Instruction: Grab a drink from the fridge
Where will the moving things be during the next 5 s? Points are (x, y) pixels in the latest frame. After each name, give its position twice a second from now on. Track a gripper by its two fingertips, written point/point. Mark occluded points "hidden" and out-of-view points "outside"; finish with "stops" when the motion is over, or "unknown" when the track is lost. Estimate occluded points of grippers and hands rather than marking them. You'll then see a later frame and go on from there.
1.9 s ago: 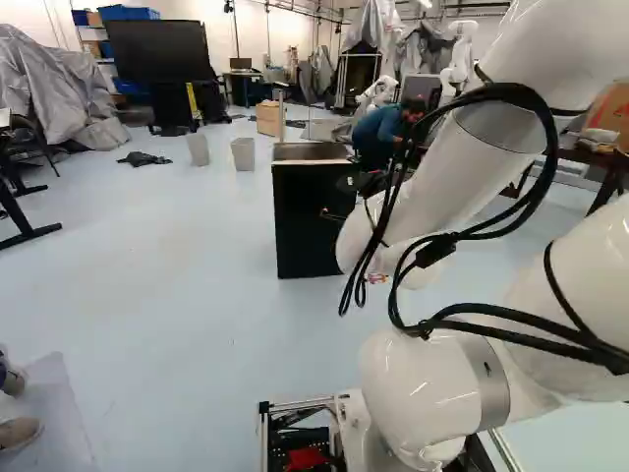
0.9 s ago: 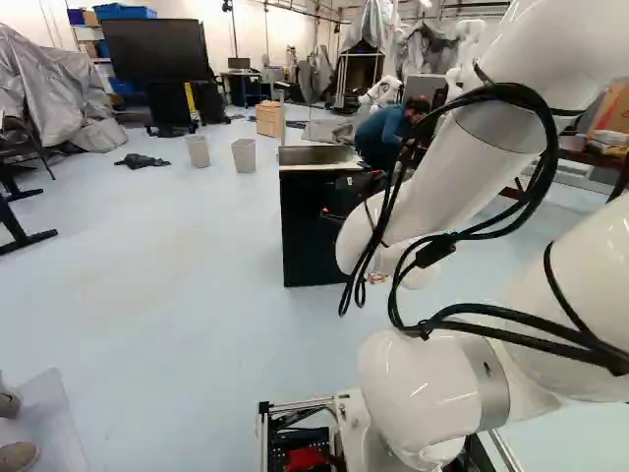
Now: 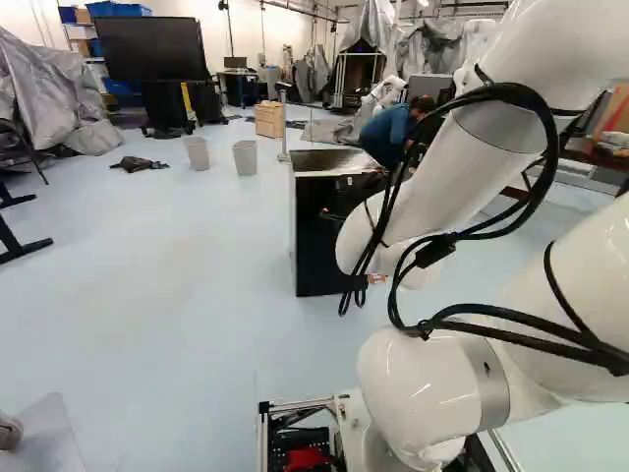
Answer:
black mini fridge door: (338, 235) (350, 241) (361, 246) (372, 252) (380, 257) (384, 260) stops
robot's right gripper: (325, 212)/(368, 210) (325, 212)/(368, 210) (325, 212)/(368, 210) (325, 212)/(368, 210) (325, 212)/(368, 210) (325, 212)/(368, 210) (327, 209)/(370, 210) (328, 199)/(370, 206) (330, 200)/(370, 211) (333, 200)/(371, 214) (338, 201)/(374, 217)

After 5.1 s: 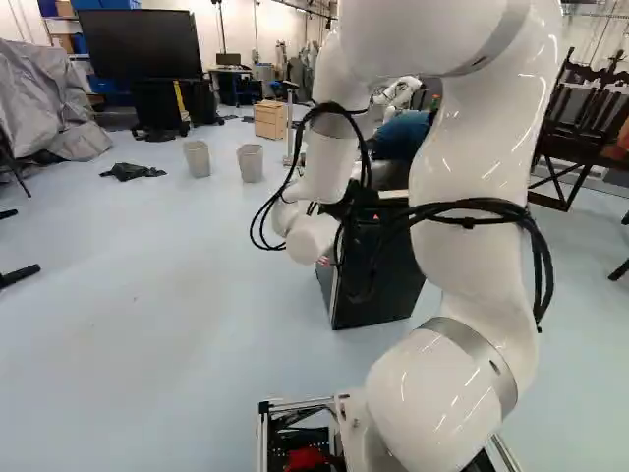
black mini fridge door: (386, 262) (386, 262) (386, 262) (386, 262) (386, 262) (386, 262) (386, 262) (387, 264) (389, 267) (391, 272) (393, 275)
robot's right gripper: (338, 202)/(375, 218) (335, 205)/(370, 222) (333, 204)/(367, 220) (337, 202)/(370, 220) (342, 202)/(375, 220) (347, 202)/(379, 221) (350, 202)/(383, 221) (352, 204)/(385, 222) (353, 206)/(387, 225) (355, 210)/(390, 228) (361, 215)/(397, 234)

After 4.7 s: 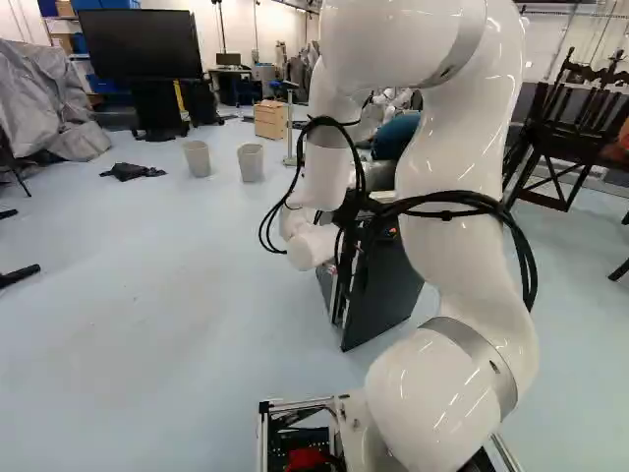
black mini fridge door: (392, 273) (394, 275) (396, 277) (402, 282) (412, 289) (424, 295) (437, 299) (449, 301) (460, 302) (469, 301) (476, 299)
robot's right gripper: (357, 212)/(393, 230) (364, 217)/(401, 237) (374, 223)/(412, 244) (386, 229)/(426, 253) (402, 236)/(443, 263) (423, 244)/(463, 276) (442, 251)/(481, 288) (461, 258)/(497, 299) (481, 264)/(510, 309) (499, 266)/(521, 311) (516, 264)/(531, 309)

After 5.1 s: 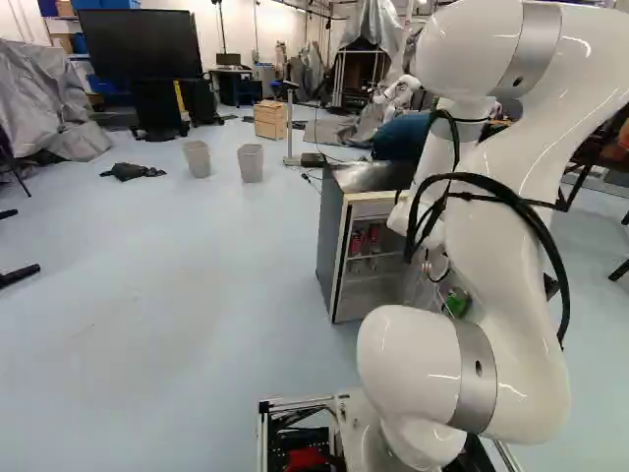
black mini fridge door: (478, 299) (484, 296) (488, 294) stops
robot's right gripper: (520, 264)/(533, 308) (538, 262)/(544, 305) (555, 261)/(555, 303) (551, 255)/(562, 299) (531, 243)/(560, 285) (502, 233)/(543, 270) (464, 222)/(510, 250) (434, 212)/(480, 232) (407, 213)/(450, 226) (382, 219)/(422, 226) (367, 226)/(405, 230)

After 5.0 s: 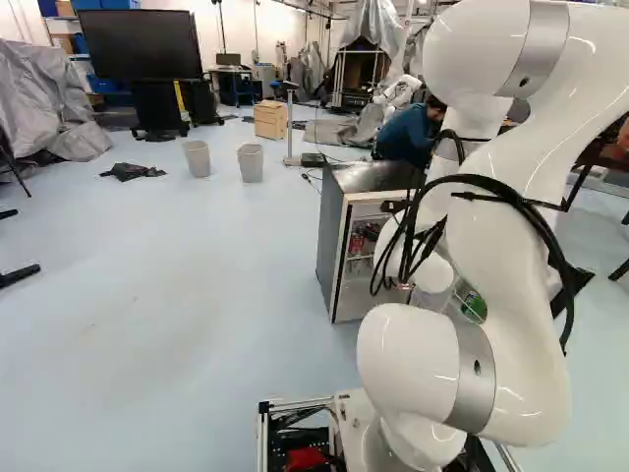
robot's right gripper: (367, 226)/(405, 230) (370, 233)/(406, 237) (362, 239)/(397, 242) (361, 245)/(394, 248) (359, 247)/(391, 251) (362, 249)/(394, 253) (366, 251)/(396, 255) (368, 250)/(398, 254) (364, 248)/(393, 249) (358, 246)/(384, 244) (353, 245)/(378, 241)

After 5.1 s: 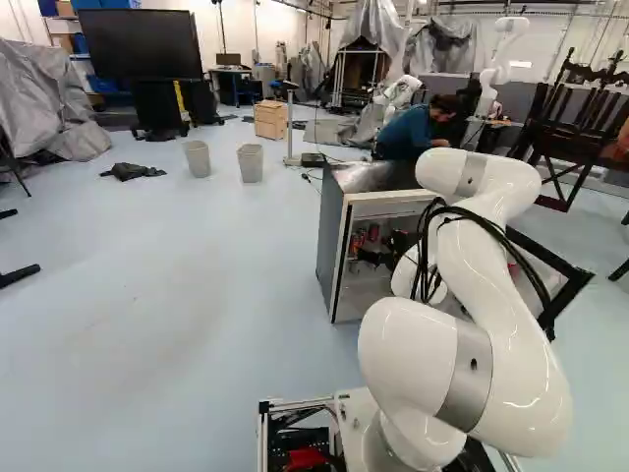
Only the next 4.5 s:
robot's right gripper: (353, 244)/(378, 240) (353, 241)/(377, 236) (350, 244)/(373, 237) (346, 244)/(368, 236) (343, 243)/(365, 235) (343, 241)/(363, 234) (347, 237)/(355, 234) (348, 236)/(356, 233) (351, 238)/(359, 235) (355, 240)/(363, 238)

